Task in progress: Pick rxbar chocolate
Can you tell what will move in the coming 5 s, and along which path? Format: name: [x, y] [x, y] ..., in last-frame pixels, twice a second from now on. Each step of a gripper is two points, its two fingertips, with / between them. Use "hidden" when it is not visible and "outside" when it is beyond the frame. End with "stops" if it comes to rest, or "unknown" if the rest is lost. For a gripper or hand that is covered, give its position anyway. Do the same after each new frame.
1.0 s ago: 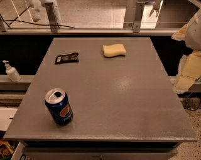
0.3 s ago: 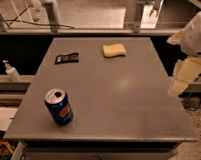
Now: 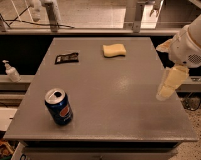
robot gripper: [160, 98]/[157, 48] [142, 100]/[141, 55] [128, 100]/[128, 57] [115, 100]/[117, 59] [108, 100]/[110, 58] [97, 92]/[102, 52] [86, 82]/[95, 47] [79, 76]/[92, 46] [74, 73]/[90, 47] [69, 71]/[85, 48] [65, 69]/[80, 48]

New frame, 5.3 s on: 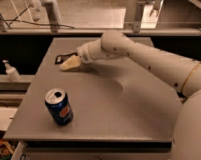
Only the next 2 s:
black chocolate RXBAR: [67, 58] [66, 60] [65, 61] [65, 58] [67, 51]
robot gripper: [62, 68]/[77, 49] [64, 65]/[73, 53] [67, 62]/[70, 56] [67, 58]/[70, 53] [69, 52]/[72, 47]

